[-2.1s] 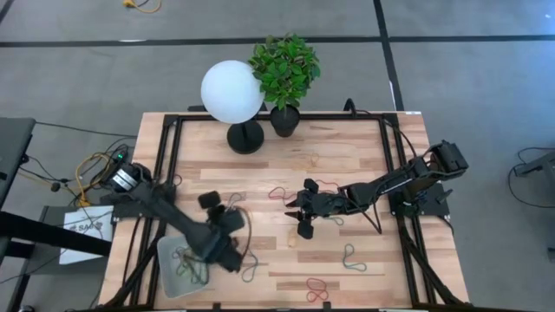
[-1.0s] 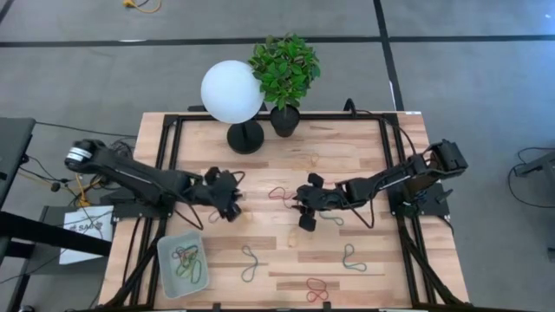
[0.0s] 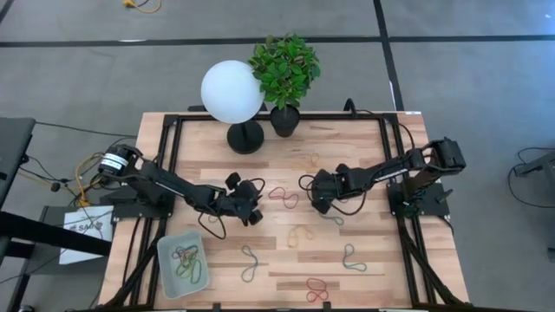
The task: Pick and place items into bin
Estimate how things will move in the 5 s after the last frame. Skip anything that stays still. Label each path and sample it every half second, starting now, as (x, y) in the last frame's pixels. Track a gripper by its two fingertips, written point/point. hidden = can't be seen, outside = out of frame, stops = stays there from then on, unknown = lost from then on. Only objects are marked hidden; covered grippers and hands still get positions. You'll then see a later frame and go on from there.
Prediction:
red rubber band: hidden hidden hidden (289, 198) (284, 209) (284, 209) (285, 206) (284, 206) (281, 210) stops
robot's left gripper: (260, 192)/(262, 195) (261, 192)/(263, 195) (261, 192)/(263, 195) (269, 192)/(271, 195) (273, 192)/(275, 196) (276, 191)/(278, 195) (278, 194)/(280, 199) (277, 195)/(279, 200) (277, 194)/(278, 199) (277, 193)/(278, 197) (277, 194)/(277, 194)
robot's right gripper: (322, 191)/(326, 186) (323, 192)/(326, 187) (316, 185)/(316, 185) (287, 192)/(287, 192) (283, 199)/(283, 199) (283, 199)/(283, 199) (282, 200)/(282, 200) (283, 200)/(283, 200) (282, 200)/(282, 200) (280, 204)/(280, 204) (281, 205)/(282, 203)

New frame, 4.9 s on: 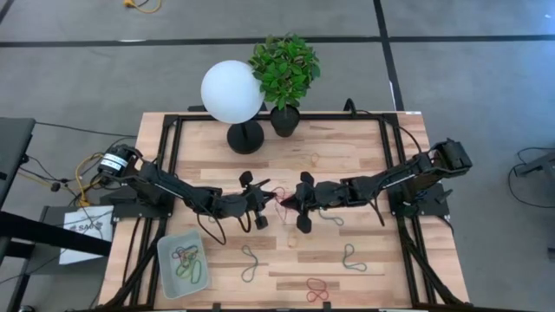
red rubber band: (281, 210) (272, 203) (229, 233) (196, 257) (198, 256) (196, 255) hidden hidden hidden (190, 253) (190, 252)
robot's left gripper: (277, 194)/(277, 194) (275, 198)/(275, 198) (238, 203)/(238, 203) (183, 248)/(183, 248) (184, 246)/(184, 246) (182, 248)/(183, 248) (187, 245)/(187, 245) (184, 236)/(186, 241) (200, 229)/(202, 234) (219, 213)/(221, 218) (236, 185)/(239, 190)
robot's right gripper: (281, 204)/(281, 204) (284, 208)/(285, 202) (290, 211)/(291, 204) (290, 210)/(292, 204) (290, 210)/(292, 204) (290, 210)/(292, 204) (290, 211)/(292, 204) (290, 210)/(292, 204) (290, 209)/(291, 203) (288, 201)/(289, 195) (277, 201)/(278, 195)

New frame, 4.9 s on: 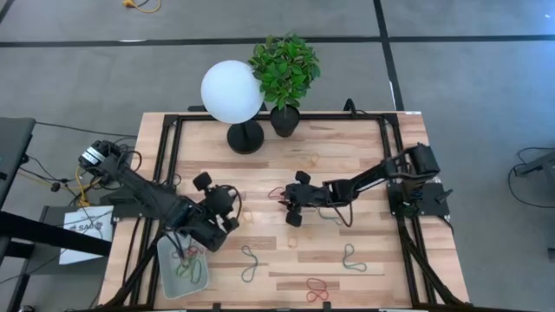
red rubber band: (283, 197) (282, 197) (279, 201) (276, 205) (274, 206) (274, 203) (276, 202) (275, 202) (276, 202) (268, 197) (245, 201)
robot's left gripper: (235, 187)/(238, 192) (240, 185)/(243, 189) (232, 173)/(235, 178) (218, 163)/(221, 167) (245, 193)/(246, 198) (267, 196)/(268, 201) (272, 196)/(274, 201) (269, 195)/(271, 200) (270, 197)/(270, 197) (267, 193)/(267, 193) (244, 208)/(244, 208)
robot's right gripper: (279, 201)/(280, 195) (274, 200)/(276, 194) (276, 196)/(276, 195) (270, 197)/(270, 197) (268, 197)/(268, 197) (268, 194)/(268, 193) (269, 194)/(269, 194) (269, 193)/(269, 193) (269, 194)/(269, 193) (270, 201)/(271, 195) (279, 206)/(279, 199)

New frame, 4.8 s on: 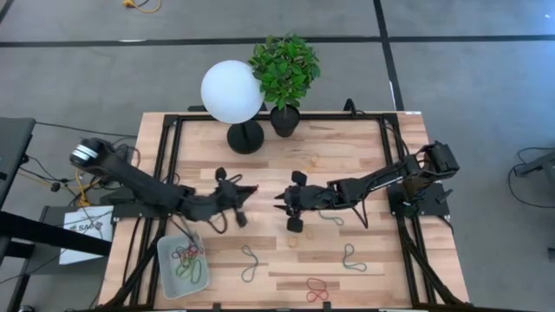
red rubber band: (256, 190) (228, 217) (201, 244) (195, 252) hidden hidden hidden hidden (185, 254) stops
robot's left gripper: (258, 188)/(258, 188) (203, 245)/(203, 245) (182, 240)/(182, 240) (183, 245)/(183, 245) (187, 244)/(187, 244) (184, 245)/(185, 247) (190, 257)/(193, 262) (208, 248)/(210, 254) (232, 210)/(234, 217) (234, 190)/(238, 196) (234, 188)/(238, 195)
robot's right gripper: (274, 205)/(275, 199) (280, 207)/(281, 201) (280, 207)/(281, 201) (280, 207)/(281, 201) (280, 207)/(281, 201) (280, 207)/(281, 200) (280, 207)/(281, 200) (280, 206)/(281, 199) (289, 197)/(291, 191) (309, 173)/(311, 167) (308, 172)/(308, 166)

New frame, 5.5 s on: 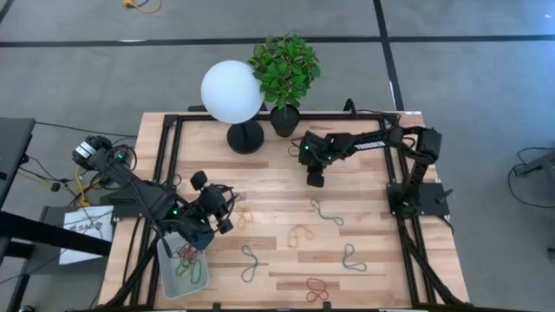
yellow rubber band: (306, 163) (299, 167) (271, 203) (270, 205) (268, 207) (263, 207) (256, 206) hidden (194, 252) stops
robot's left gripper: (234, 188)/(238, 195) (234, 188)/(238, 195) (235, 189)/(239, 195) (256, 200)/(260, 207) (258, 194)/(262, 200) (261, 197)/(261, 197) (238, 206)/(238, 206) (179, 251)/(179, 251) (166, 265)/(166, 265) (164, 269)/(164, 269) (189, 252)/(189, 252)
robot's right gripper: (309, 174)/(309, 170) (299, 175)/(299, 175) (270, 200)/(270, 200) (267, 206)/(267, 206) (267, 207)/(267, 207) (271, 202)/(271, 200) (287, 214)/(287, 207) stops

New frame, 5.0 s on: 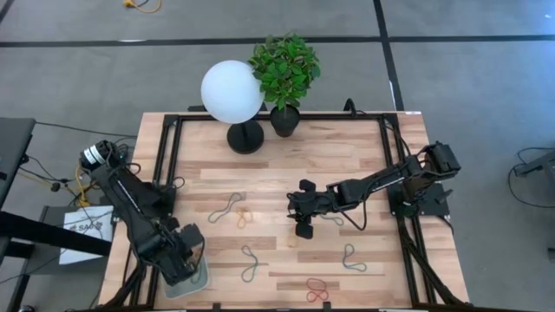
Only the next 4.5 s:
robot's left gripper: (189, 252)/(189, 252) (181, 248)/(183, 251) (181, 248)/(184, 254) (201, 223)/(202, 229) (202, 175)/(203, 181) (198, 157)/(202, 162) (219, 190)/(221, 194) (232, 192)/(235, 196) stops
robot's right gripper: (287, 216)/(288, 210) (287, 216)/(288, 210) (287, 216)/(288, 210) (298, 215)/(299, 208) (329, 211)/(332, 205) (325, 220)/(328, 214) (321, 216)/(323, 210) (321, 216)/(323, 210) (322, 219)/(324, 213) (324, 220)/(326, 214)

